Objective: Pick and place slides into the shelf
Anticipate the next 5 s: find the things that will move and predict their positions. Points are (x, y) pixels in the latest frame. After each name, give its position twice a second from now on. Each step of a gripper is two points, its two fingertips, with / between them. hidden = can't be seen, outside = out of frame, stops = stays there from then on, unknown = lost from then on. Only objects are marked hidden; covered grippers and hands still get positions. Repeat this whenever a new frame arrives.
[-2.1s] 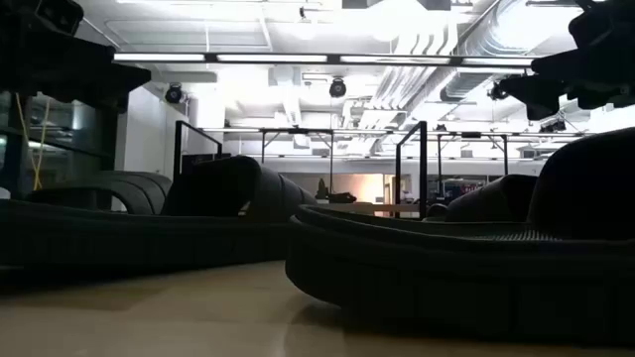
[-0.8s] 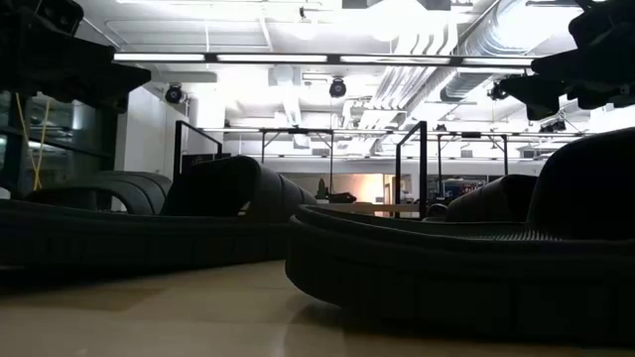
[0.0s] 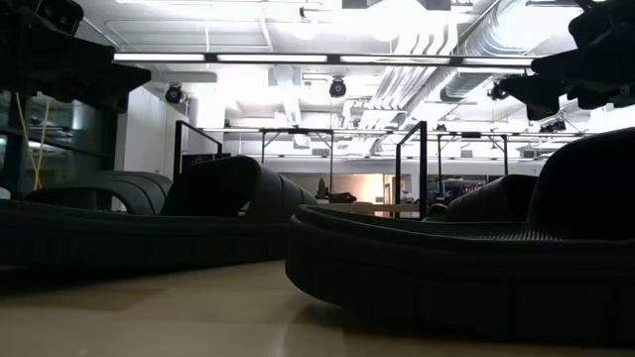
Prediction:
robot's left gripper: (150, 67)/(119, 49) (150, 67)/(119, 49) (150, 67)/(119, 49) (150, 67)/(119, 49) (150, 67)/(119, 49) (150, 67)/(119, 49) (150, 62)/(120, 43) (151, 61)/(122, 33) (161, 66)/(143, 40) (166, 82)/(162, 64) (165, 83)/(163, 68)
robot's right gripper: (529, 70)/(499, 88) (529, 70)/(499, 88) (529, 71)/(499, 88) (529, 70)/(499, 88) (529, 71)/(499, 88) (529, 71)/(499, 88) (529, 70)/(499, 86) (530, 75)/(500, 87) (530, 76)/(500, 87) (529, 64)/(500, 76) (529, 33)/(500, 57)

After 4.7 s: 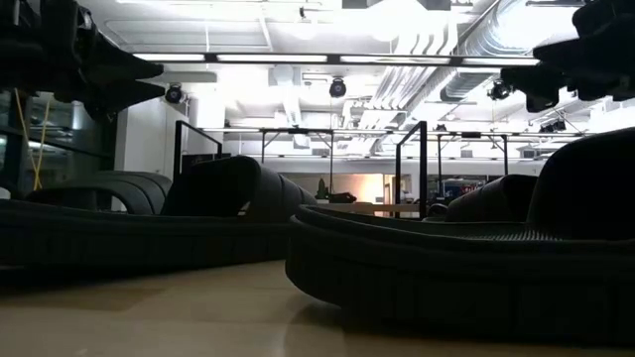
robot's left gripper: (165, 83)/(163, 66) (166, 77)/(163, 59) (165, 46)/(159, 22) outside (174, 9)/outside (174, 10)/outside (174, 11)/outside (174, 11)/outside (174, 11)/outside outside (221, 23)/outside
robot's right gripper: (531, 55)/(500, 75) (519, 33)/(495, 57) (508, 22)/(493, 44) outside/(468, 13) (454, 16)/(444, 20) (471, 82)/(456, 64) (494, 132)/(476, 112) (518, 129)/(497, 114) (511, 119)/(489, 108) (514, 121)/(490, 109) (504, 80)/(483, 71)

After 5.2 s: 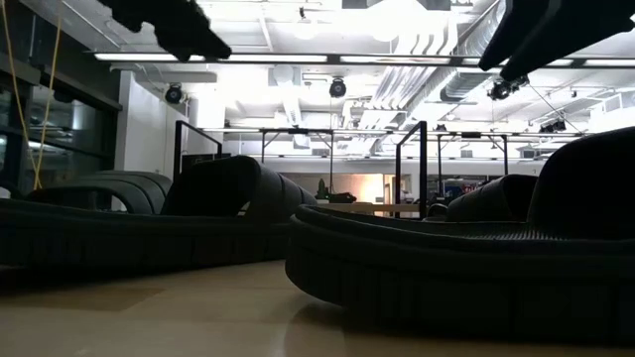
black slide sandal: (516, 217) (516, 217) (516, 217) (516, 217) (516, 216) (516, 214) (516, 212) (521, 161) (513, 112) (473, 92) (435, 94)
robot's left gripper: (233, 44)/(212, 23) (237, 30)/(208, 38) (237, 36)/(212, 48) (241, 32)/(218, 43) (241, 32)/(218, 43) (241, 32)/(218, 43) (242, 30)/(221, 42) (245, 27)/(230, 41) (282, 58)/(277, 67) (283, 67)/(277, 71) (269, 51)/(262, 54)
robot's right gripper: (500, 79)/(480, 69) (511, 96)/(490, 83) (535, 163)/(513, 141) (527, 200)/(510, 176) (498, 198)/(486, 174) (497, 197)/(491, 184) (497, 193)/(497, 193) (487, 174)/(487, 174) (459, 124)/(459, 124) (431, 97)/(431, 97) (407, 89)/(407, 89)

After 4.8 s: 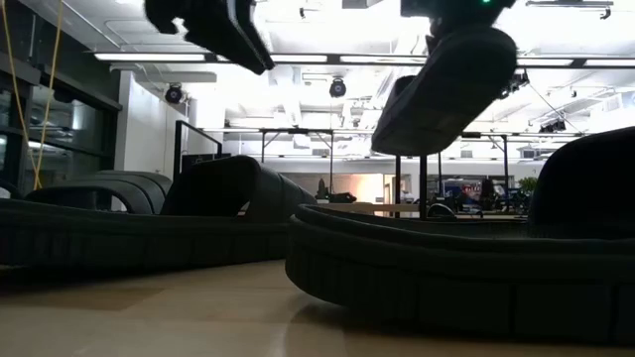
black slide sandal: (443, 93) (422, 94) (400, 95) (386, 117) (381, 155) (383, 171) (382, 179) (381, 185) (381, 187) (385, 188) (390, 188)
robot's left gripper: (273, 61)/(265, 65) (251, 42)/(251, 46) (243, 37)/(247, 42) stops
robot's right gripper: (417, 96)/(417, 96) (393, 85)/(393, 85) (384, 87)/(384, 87) (380, 100)/(380, 100) (373, 143)/(373, 143) (373, 159)/(373, 159) (376, 167)/(376, 167) (377, 175)/(377, 175) (379, 186)/(379, 186) (388, 185)/(388, 185) (388, 184)/(388, 184)

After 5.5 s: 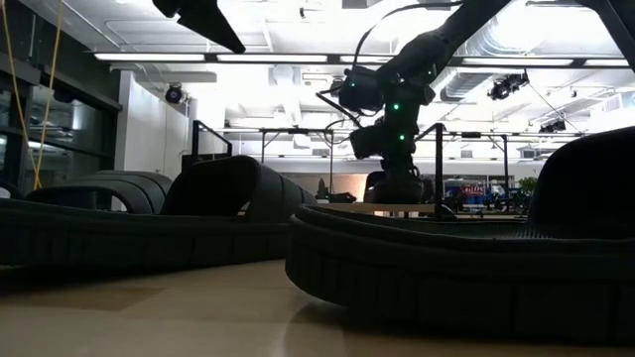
black slide sandal: (394, 188) (400, 188) (405, 188) stops
robot's right gripper: (393, 180)/(393, 180) (402, 176)/(402, 176) (404, 178)/(403, 177) (410, 183)/(407, 174) (407, 171)/(405, 161) (401, 150)/(401, 141) (387, 143)/(389, 135) (354, 136)/(356, 137) (338, 114)/(337, 121) (343, 137)/(339, 149) (332, 128)/(329, 147)

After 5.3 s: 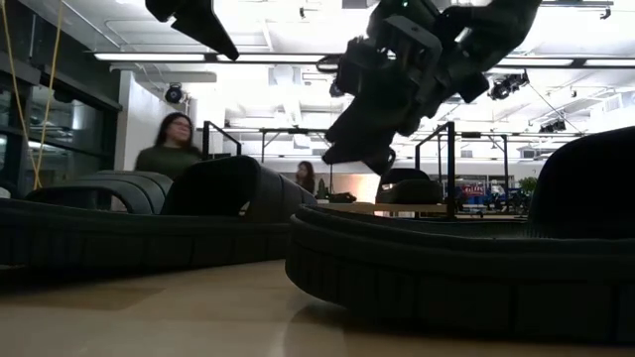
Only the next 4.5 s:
black slide sandal: (164, 222) (164, 222) (164, 222) (162, 222) (148, 222) (131, 222) (130, 222) (128, 223) (131, 223) (145, 223)
black slide sandal: (99, 210) (99, 210) (99, 210) (98, 210) (91, 210) (84, 210) (84, 210) (84, 210) (86, 210) (90, 210)
robot's right gripper: (326, 141)/(324, 160) (319, 153)/(317, 172) (314, 186)/(313, 207) (309, 171)/(307, 194) (265, 186)/(263, 212) (259, 171)/(254, 203) (246, 175)/(243, 204) (243, 188)/(243, 189) (248, 193)/(248, 193) (270, 174)/(270, 174)

